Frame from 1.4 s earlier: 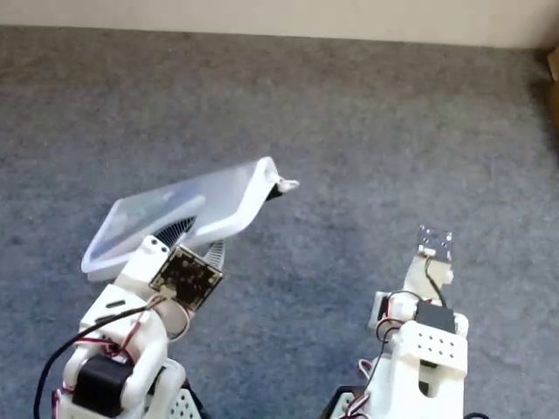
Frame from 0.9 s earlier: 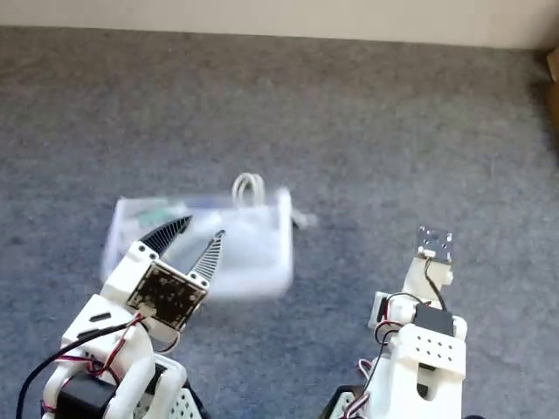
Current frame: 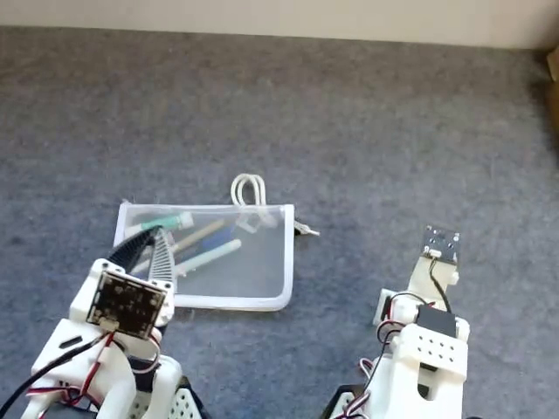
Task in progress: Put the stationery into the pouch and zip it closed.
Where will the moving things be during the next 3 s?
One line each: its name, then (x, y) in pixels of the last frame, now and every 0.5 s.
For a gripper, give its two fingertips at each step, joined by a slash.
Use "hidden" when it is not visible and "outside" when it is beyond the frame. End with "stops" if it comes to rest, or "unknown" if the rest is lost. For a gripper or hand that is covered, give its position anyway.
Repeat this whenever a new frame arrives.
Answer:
left gripper: (159, 226)/(162, 229) (104, 233)/(108, 234) (108, 249)/(113, 249) (122, 269)/(127, 269) (127, 278)/(131, 278) (130, 291)/(135, 291) (131, 294)/(135, 294)
right gripper: (414, 319)/(418, 320) (411, 316)/(415, 317) (406, 304)/(411, 305) (404, 301)/(409, 302) stops

